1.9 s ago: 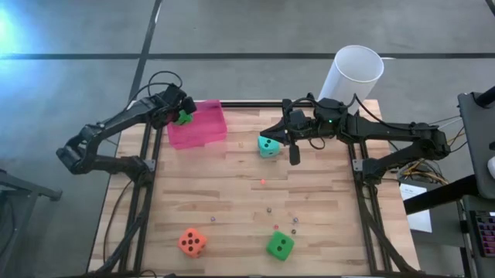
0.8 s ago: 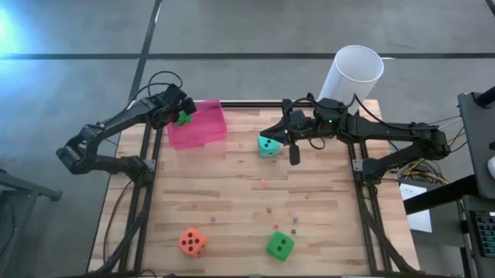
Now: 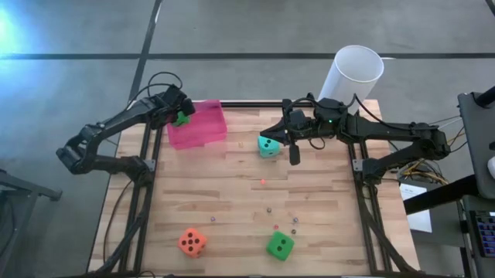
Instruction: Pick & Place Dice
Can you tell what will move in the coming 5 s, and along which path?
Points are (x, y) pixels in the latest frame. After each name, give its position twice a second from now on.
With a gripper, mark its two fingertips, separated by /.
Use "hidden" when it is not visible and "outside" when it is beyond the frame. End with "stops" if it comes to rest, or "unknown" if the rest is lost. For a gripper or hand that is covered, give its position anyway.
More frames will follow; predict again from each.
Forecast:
small green die: (179, 117) (179, 117) (179, 117) (179, 117) (179, 117) (180, 118) (184, 119) (187, 122) stops
robot's left gripper: (169, 118)/(185, 112) (168, 119)/(185, 111) (168, 119)/(185, 111) (168, 118)/(185, 111) (168, 118)/(185, 111) (169, 119)/(186, 112) (174, 121)/(190, 114) (178, 124)/(193, 115) (180, 125)/(194, 115) stops
robot's right gripper: (260, 134)/(260, 134) (260, 134)/(260, 134) (260, 134)/(260, 134) (260, 134)/(260, 134) (260, 134)/(260, 134) (260, 133)/(260, 133) (237, 132)/(237, 132) (208, 125)/(208, 125) (192, 125)/(192, 125) stops

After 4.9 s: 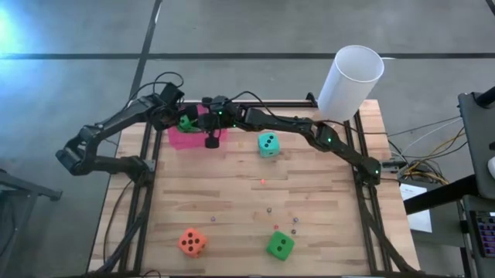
small green die: (186, 123) (188, 124) (189, 120) (191, 117) (193, 127) (193, 131) stops
robot's left gripper: (177, 124)/(194, 118) (179, 124)/(196, 120) (184, 124)/(199, 119) (181, 120)/(196, 114) (176, 119)/(192, 114) (174, 116)/(190, 114) (168, 113)/(185, 114) (165, 109)/(182, 115) (171, 121)/(185, 133) (171, 128)/(183, 141) (169, 129)/(181, 143)
robot's right gripper: (192, 125)/(192, 125) (195, 128)/(195, 128) (198, 127)/(198, 127) (199, 122)/(199, 122) (194, 117)/(194, 117) (207, 122)/(207, 121) (225, 119)/(225, 119) (248, 129)/(248, 129) (254, 142)/(254, 142) (265, 145)/(265, 145) (273, 146)/(273, 146)

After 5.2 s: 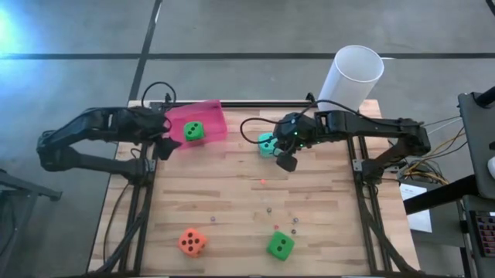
turquoise die: (268, 145) (268, 145) (265, 146) (256, 149) (237, 151) stops
robot's left gripper: (170, 131)/(182, 144) (175, 131)/(189, 143) (178, 131)/(192, 143) (178, 131)/(192, 142) (177, 131)/(191, 142) (177, 130)/(191, 141) (176, 129)/(190, 141) (177, 129)/(191, 141) (179, 126)/(187, 146) stops
robot's right gripper: (274, 145)/(274, 145) (285, 142)/(285, 142) (282, 140)/(282, 140) (267, 143)/(267, 143) (246, 155)/(246, 155) (246, 155)/(246, 155) (245, 145)/(245, 145) stops

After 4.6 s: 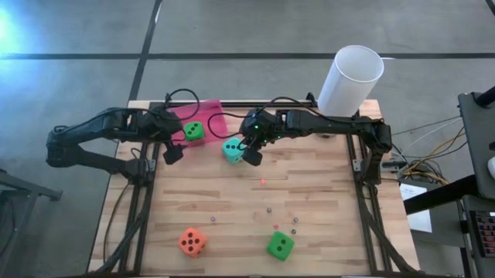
robot's right gripper: (243, 143)/(243, 143) (243, 143)/(243, 143) (243, 140)/(243, 140) (242, 143)/(242, 143) (238, 145)/(239, 143) (230, 146)/(237, 138) (229, 148)/(239, 134) (229, 149)/(239, 135) (234, 146)/(245, 131) (235, 150)/(246, 135) (231, 153)/(242, 139)

